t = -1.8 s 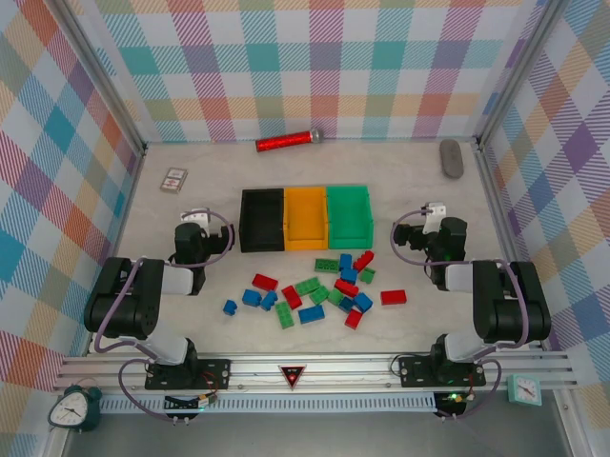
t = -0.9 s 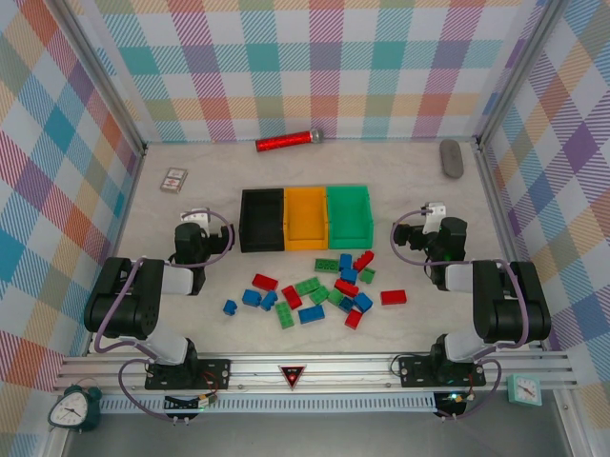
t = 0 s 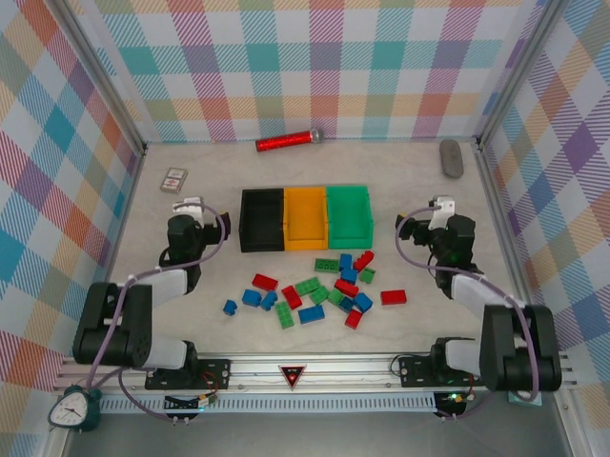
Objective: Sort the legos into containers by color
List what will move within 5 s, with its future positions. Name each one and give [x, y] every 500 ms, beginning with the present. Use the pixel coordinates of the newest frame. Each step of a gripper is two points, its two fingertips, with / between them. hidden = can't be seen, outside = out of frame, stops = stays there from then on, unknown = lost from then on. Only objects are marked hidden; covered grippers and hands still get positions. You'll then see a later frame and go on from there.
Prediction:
green lego brick: [307, 286] [307, 286] [307, 286] [307, 286] [307, 286] hidden hidden hidden hidden hidden [259, 223]
robot's left gripper: [189, 216]/[222, 214] [196, 218]/[225, 209] [270, 258]/[295, 265] [299, 273]/[317, 291] [304, 275]/[317, 291] [287, 272]/[304, 288] [291, 279]/[304, 291] [295, 266]/[303, 273] [248, 213]/[257, 215] [258, 224]/[281, 228] [302, 285]/[319, 298]
robot's right gripper: [403, 214]/[434, 213] [396, 219]/[421, 227] [394, 233]/[421, 243] [392, 238]/[420, 248] stops

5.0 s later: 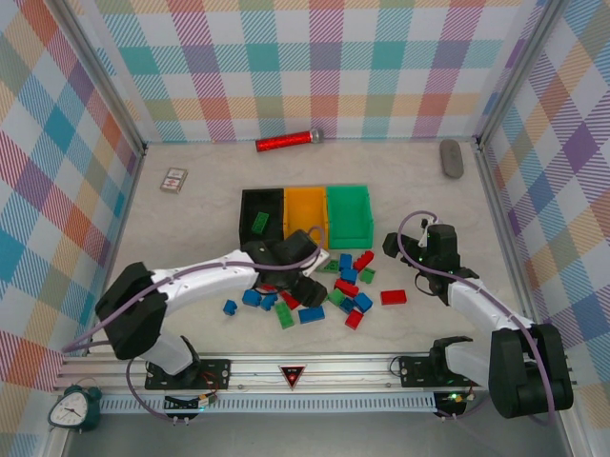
robot's left gripper: [302, 284]/[319, 297] [309, 290]/[324, 305] [312, 290]/[320, 299] [274, 239]/[283, 243] [254, 220]/[278, 223] [226, 234]/[251, 232] [217, 244]/[240, 239] stops
robot's right gripper: [389, 240]/[416, 250] [389, 240]/[416, 250] [389, 240]/[416, 250] [388, 240]/[416, 250] [388, 240]/[415, 250] [361, 247]/[388, 248] [297, 293]/[318, 280] [283, 300]/[301, 288] [281, 298]/[296, 289] [296, 283]/[305, 278] [342, 217]/[359, 217]

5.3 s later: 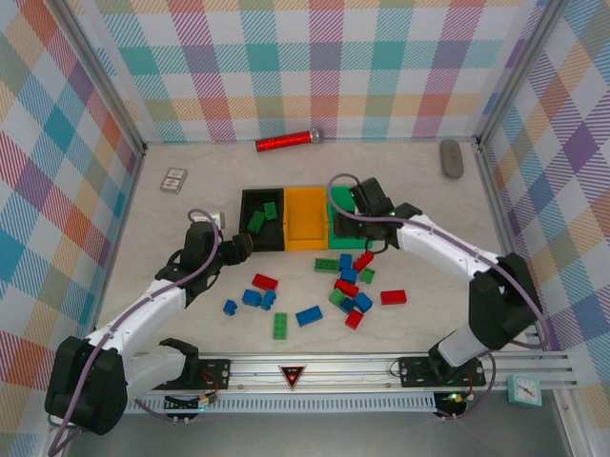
red lego brick: [393, 297] [393, 297] [392, 297] [387, 295] [382, 289] hidden hidden hidden [345, 227] stops
robot's right gripper: [340, 226]/[362, 226] [377, 278]/[401, 281] [380, 298]/[411, 303] [377, 296]/[398, 298] [371, 282]/[391, 284] [340, 215]/[361, 216] [338, 232]/[364, 230] [313, 265]/[335, 253] [298, 278]/[317, 265] [297, 315]/[314, 298] [299, 328]/[314, 307]

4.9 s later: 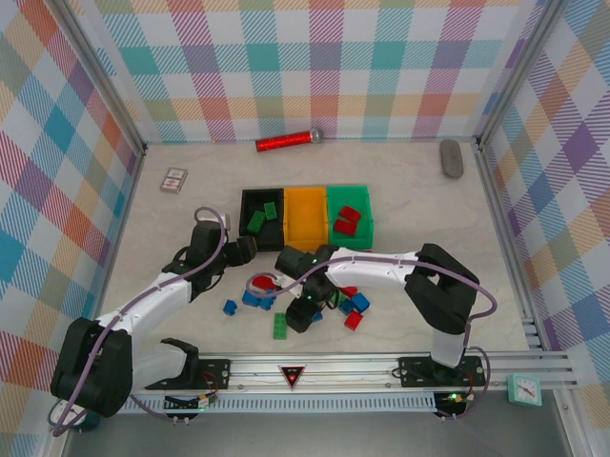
long blue lego brick: [309, 316] [309, 290] [309, 255] [308, 222] [305, 212] [305, 211] [305, 211] [305, 211] hidden [305, 211] hidden
long green lego brick: hidden hidden hidden [327, 265] hidden [327, 265] [327, 266] [327, 270] [314, 261] [285, 232] [268, 219]
robot's right gripper: [298, 326]/[313, 306] [307, 326]/[316, 311] [300, 295]/[307, 287] [296, 225]/[319, 219] [317, 268]/[339, 260] [312, 270]/[331, 258] [309, 271]/[326, 258] [316, 272]/[325, 263] [303, 260]/[312, 254] [253, 207]/[266, 200] [266, 229]/[285, 220]

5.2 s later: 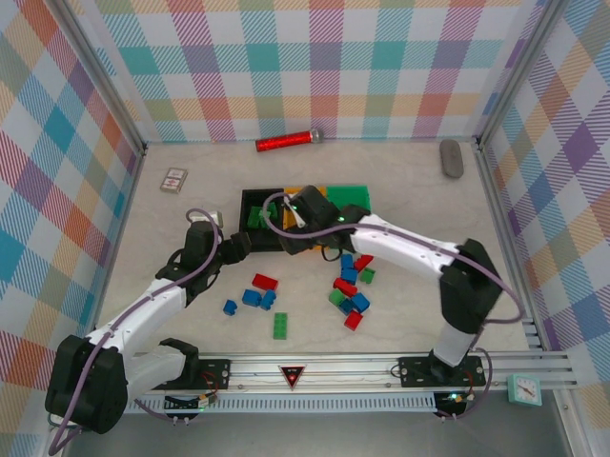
red lego brick: [265, 282] [265, 282] hidden hidden [266, 281] hidden hidden hidden hidden [344, 217] [344, 217]
robot's left gripper: [219, 243]/[242, 238] [227, 246]/[249, 242] [243, 277]/[266, 275] [248, 276]/[274, 281] [255, 279]/[276, 287] [278, 261]/[297, 266] [328, 217]/[348, 222] [335, 203]/[360, 210] [298, 229]/[326, 234] [280, 250]/[307, 253] [284, 243]/[312, 244]
robot's right gripper: [288, 240]/[307, 229] [334, 254]/[354, 246] [348, 265]/[368, 256] [351, 262]/[373, 253] [351, 262]/[372, 253] [357, 258]/[379, 252] [389, 247]/[412, 249] [382, 253]/[403, 255] [370, 258]/[390, 259] [358, 261]/[376, 261] [340, 269]/[359, 267]

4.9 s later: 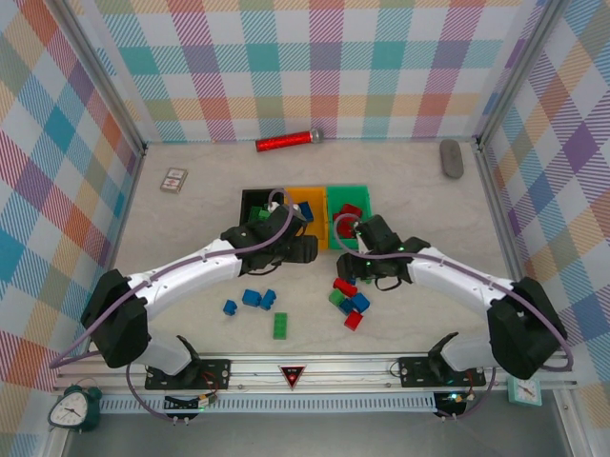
small blue lego brick: [349, 275] [349, 275] hidden hidden hidden hidden [308, 229] stops
robot's left gripper: [283, 244]/[310, 246] [287, 242]/[314, 244] [274, 244]/[301, 246] [264, 244]/[292, 244] [260, 246]/[288, 243] [252, 253]/[279, 249] [241, 266]/[269, 262] stops
robot's right gripper: [342, 270]/[361, 268] [343, 272]/[362, 271] [338, 273]/[357, 272] [338, 270]/[350, 269] [331, 247]/[344, 246] [296, 214]/[314, 211] [307, 239]/[326, 234] [325, 279]/[343, 272] [339, 285]/[353, 279] [341, 287]/[353, 283] [335, 285]/[346, 281]

